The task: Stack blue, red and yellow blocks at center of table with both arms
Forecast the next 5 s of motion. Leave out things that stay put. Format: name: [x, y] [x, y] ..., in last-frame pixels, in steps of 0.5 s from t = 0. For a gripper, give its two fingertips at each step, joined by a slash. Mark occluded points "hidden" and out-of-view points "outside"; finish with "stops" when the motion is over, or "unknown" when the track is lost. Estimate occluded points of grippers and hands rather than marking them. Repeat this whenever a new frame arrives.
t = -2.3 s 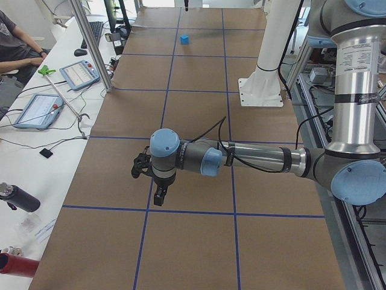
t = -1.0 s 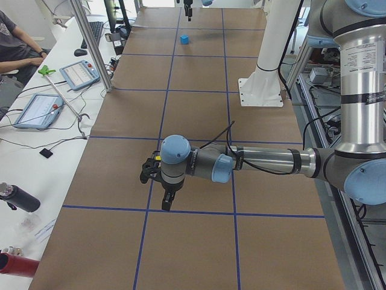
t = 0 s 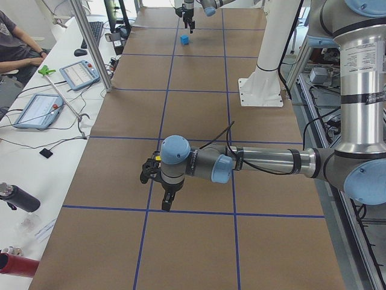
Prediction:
blue block: [185, 40] [185, 40] [184, 40] [183, 40] [182, 43] [179, 58] [177, 74] [178, 79] [180, 84] [181, 88] [181, 88]
robot's right gripper: [191, 34]/[186, 30] [190, 39]/[186, 34] [188, 41]/[184, 36] [187, 42]/[183, 38] [184, 43]/[181, 40] [178, 57]/[177, 54] [177, 76]/[178, 72] [179, 83]/[180, 79] [181, 88]/[183, 83] stops

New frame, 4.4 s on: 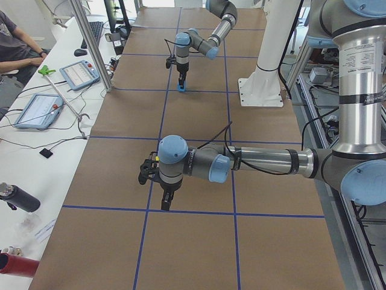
red block: hidden hidden hidden hidden hidden [195, 161] [195, 161] [195, 160] [195, 158] [189, 137] [183, 116]
robot's left gripper: [167, 207]/[173, 186] [167, 207]/[173, 186] [167, 202]/[172, 182] [170, 189]/[171, 171] [179, 174]/[175, 158] [194, 160]/[186, 147] [199, 165]/[191, 153] [201, 165]/[193, 153] [201, 164]/[194, 154] [199, 156]/[195, 149] [190, 129]/[188, 122]
robot's right gripper: [182, 89]/[183, 85] [182, 90]/[183, 85] [181, 89]/[183, 84] [179, 82]/[182, 75] [181, 61]/[182, 55] [182, 50]/[183, 45] [183, 49]/[183, 43] stops

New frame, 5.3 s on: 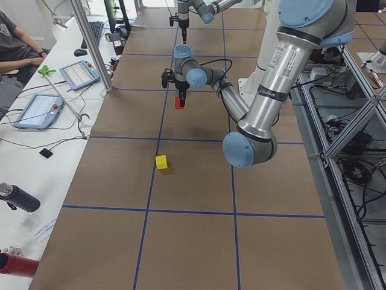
red block: [179, 103] [175, 89] [174, 83] [176, 80] [181, 80] stops
robot's left gripper: [182, 107]/[182, 100] [177, 91]/[179, 86] [173, 83]/[176, 78] [176, 83]/[179, 79] [182, 85]/[185, 80] [182, 85]/[186, 80] [182, 85]/[185, 81] [182, 85]/[185, 81] [181, 86]/[185, 81] [181, 86]/[184, 81] [180, 86]/[185, 78]

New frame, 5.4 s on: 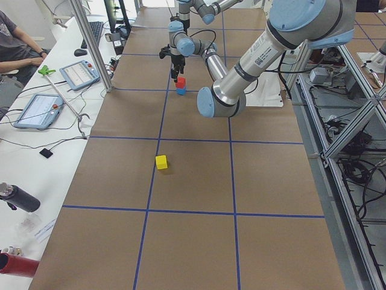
yellow block: [161, 162] [161, 162] [161, 162] [161, 162] [161, 162] [161, 161] [161, 161] [162, 147] [164, 117] [167, 92] [174, 80]
robot's left gripper: [176, 83]/[182, 75] [167, 97]/[172, 87] [163, 129]/[167, 118] [159, 155]/[162, 141] [160, 168]/[161, 154] [159, 169]/[160, 155] [159, 169]/[160, 156] [159, 159]/[160, 151] [157, 120]/[157, 112] [168, 93]/[168, 86] [174, 81]/[174, 75]
robot's right gripper: [185, 46]/[185, 40] [185, 46]/[185, 40] [185, 46]/[185, 40] [185, 46]/[185, 40] [184, 47]/[184, 41] [184, 47]/[184, 41] [184, 47]/[184, 41] [184, 47]/[183, 40] [181, 40]/[181, 34] [182, 32]/[181, 26] [185, 26]/[184, 21]

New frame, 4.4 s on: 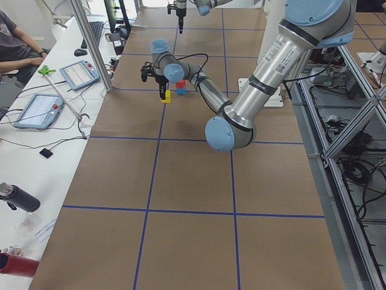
yellow block: [165, 96] [172, 84] [177, 76] stops
robot's left gripper: [164, 99]/[165, 92] [173, 83]/[173, 77] [175, 77]/[176, 72] [175, 77]/[177, 72] stops
robot's right gripper: [181, 34]/[181, 28] [184, 27]/[183, 22] stops

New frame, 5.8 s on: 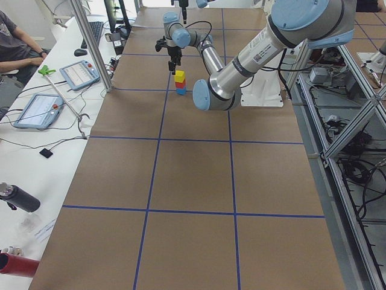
robot's left gripper: [174, 76]/[179, 67] [170, 94]/[175, 84] [156, 136]/[163, 124] [149, 182]/[156, 164] [152, 193]/[159, 174] [157, 189]/[162, 170] [157, 188]/[162, 169] [157, 188]/[162, 169] [157, 193]/[162, 174] stops
robot's right gripper: [185, 25]/[185, 21] [185, 25]/[184, 20] [184, 23]/[183, 18] [182, 20]/[181, 16] [182, 19]/[182, 14] [180, 16]/[180, 12] stops

